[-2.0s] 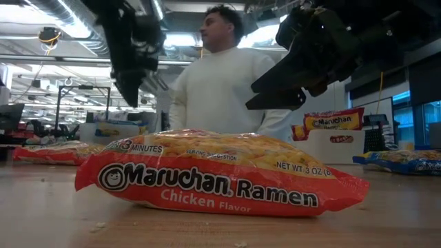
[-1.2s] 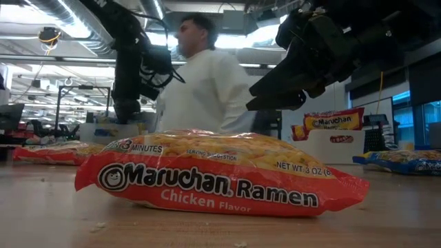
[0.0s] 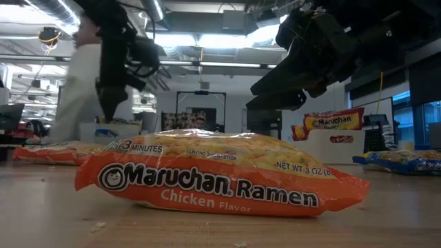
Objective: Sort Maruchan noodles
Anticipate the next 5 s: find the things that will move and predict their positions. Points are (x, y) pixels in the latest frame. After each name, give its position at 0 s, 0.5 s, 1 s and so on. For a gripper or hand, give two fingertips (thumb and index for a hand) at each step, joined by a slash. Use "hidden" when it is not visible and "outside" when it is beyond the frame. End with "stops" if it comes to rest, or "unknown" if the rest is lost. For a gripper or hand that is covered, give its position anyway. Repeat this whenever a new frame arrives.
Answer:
blue soy ramen packet: (407, 161) (407, 161) (407, 161) (407, 161) (407, 161) (407, 161) (407, 161) (402, 162) (357, 161) (322, 160) (316, 160)
robot's left gripper: (108, 116)/(110, 121) (110, 119)/(112, 126) (111, 123)/(112, 130) (133, 107)/(136, 109) (147, 88)/(146, 77) (76, 55)/(65, 31) (54, 75)/(38, 54) (153, 79)/(150, 65) (197, 116)/(200, 113) (234, 149)/(243, 145) (246, 157)/(259, 152)
robot's right gripper: (251, 93)/(248, 109) (250, 94)/(248, 108) (251, 93)/(248, 109) (251, 93)/(248, 109) (249, 83)/(244, 102) (249, 64)/(241, 88) (318, 111)/(317, 119) (414, 145)/(423, 142) (366, 158)/(373, 162) (306, 139)/(311, 155) (328, 131)/(338, 150)

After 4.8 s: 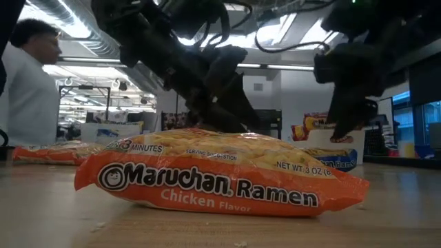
blue soy ramen packet: (316, 160) (314, 160) (308, 157) (303, 144) (292, 128) (280, 112) (266, 96) (263, 92) (258, 73) (258, 73) (246, 79)
robot's left gripper: (249, 136)/(261, 128) (252, 167)/(265, 163) (251, 167)/(263, 164) (250, 166)/(262, 163) (239, 141)/(248, 137) (231, 79)/(236, 69) (235, 56)/(241, 43) (242, 76)/(248, 55) (247, 87)/(252, 67) (251, 77)/(253, 66) (246, 73)/(248, 63)
robot's right gripper: (329, 124)/(336, 138) (323, 147)/(336, 166) (293, 146)/(304, 171) (287, 139)/(290, 153) (285, 126)/(286, 137) (273, 107)/(273, 115) (260, 92)/(259, 98) (260, 92)/(259, 98) (253, 72)/(251, 79) (251, 70)/(250, 77) (255, 55)/(252, 73)

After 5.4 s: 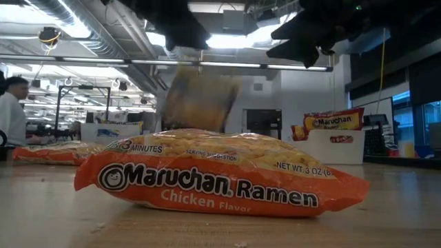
blue soy ramen packet: (198, 105) (164, 134) (164, 134) (164, 134) (164, 134) (163, 133) (159, 125) (145, 84) (127, 78) (117, 109) (114, 122)
robot's left gripper: (210, 47)/(210, 39) (179, 56)/(179, 50) (178, 92)/(175, 84) (172, 103)/(163, 96) (161, 139)/(149, 138) (158, 148)/(152, 149) (153, 143)/(149, 144) (150, 88)/(147, 89) (125, 87)/(124, 88) (118, 114)/(116, 116) (112, 131)/(110, 133)
robot's right gripper: (271, 38)/(268, 54) (264, 71)/(264, 83) (260, 83)/(261, 94) (260, 83)/(261, 94) (262, 83)/(262, 96) (264, 87)/(264, 99) (264, 87)/(264, 99) (265, 89)/(265, 100) (267, 90)/(266, 102) stops

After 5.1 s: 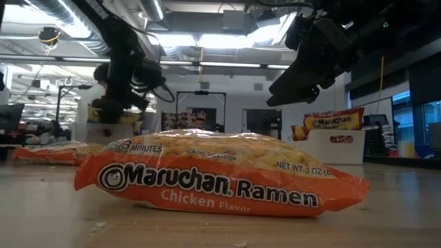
robot's left gripper: (111, 135)/(109, 137) (115, 140)/(112, 143) (119, 126)/(116, 130) (125, 119)/(121, 123) (156, 82)/(160, 77) (124, 67)/(121, 54) outside outside outside outside outside
robot's right gripper: (269, 92)/(268, 104) (270, 92)/(268, 104) (270, 92)/(268, 104) (271, 91)/(269, 104) (265, 80)/(263, 95) (244, 66)/(241, 86) (159, 49)/(163, 75) (43, 56)/(69, 86) (32, 102)/(62, 122) (60, 100)/(85, 116) (25, 54)/(62, 83)

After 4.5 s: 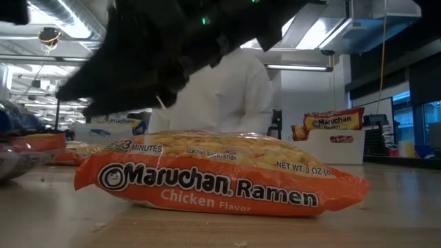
blue soy ramen packet: (8, 118) (8, 118) (8, 118) (9, 118) (10, 115) (13, 111) (17, 104) (21, 96) (28, 91) (45, 91) (66, 87)
orange ramen packet: (19, 156) (19, 156) (19, 156) (20, 156) (22, 158) (25, 161) stops
person's hand: outside (217, 68)/(218, 60) (216, 74)/(215, 70) (238, 86)/(240, 89) outside outside outside outside (225, 102)/(220, 114) outside outside
robot's left gripper: outside outside outside outside outside outside outside outside outside (15, 67)/(15, 67) (87, 63)/(87, 63)
robot's right gripper: (60, 100)/(85, 116) (25, 54)/(62, 83) (26, 57)/(63, 86) (28, 60)/(64, 88) (29, 63)/(64, 90) (29, 63)/(64, 90) (29, 62)/(64, 90) (28, 61)/(64, 89) (32, 64)/(66, 92) (126, 58)/(136, 86) (142, 61)/(149, 90)

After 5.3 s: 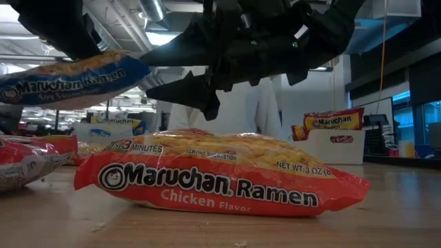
blue soy ramen packet: (70, 81) (112, 90) (116, 92) (114, 91) (101, 67) (97, 58) (101, 61) (104, 50) (113, 61) (116, 94) (116, 116)
robot's left gripper: (106, 63)/(106, 63) (113, 61)/(113, 61) (117, 59)/(117, 59) (129, 49)/(124, 33) (117, 65)/(106, 38) (114, 75)/(105, 52) (111, 69)/(105, 58) (110, 56)/(105, 47) (121, 64)/(120, 64) (118, 96)/(117, 97) (113, 118)/(110, 119)
robot's right gripper: (142, 63)/(148, 93) (135, 52)/(142, 88) (138, 77)/(142, 89) (139, 80)/(142, 89) (131, 58)/(134, 67) (127, 48)/(130, 59) (126, 44)/(131, 61) (188, 51)/(185, 72) (216, 91)/(212, 104) (218, 95)/(214, 107) (224, 108)/(220, 119)

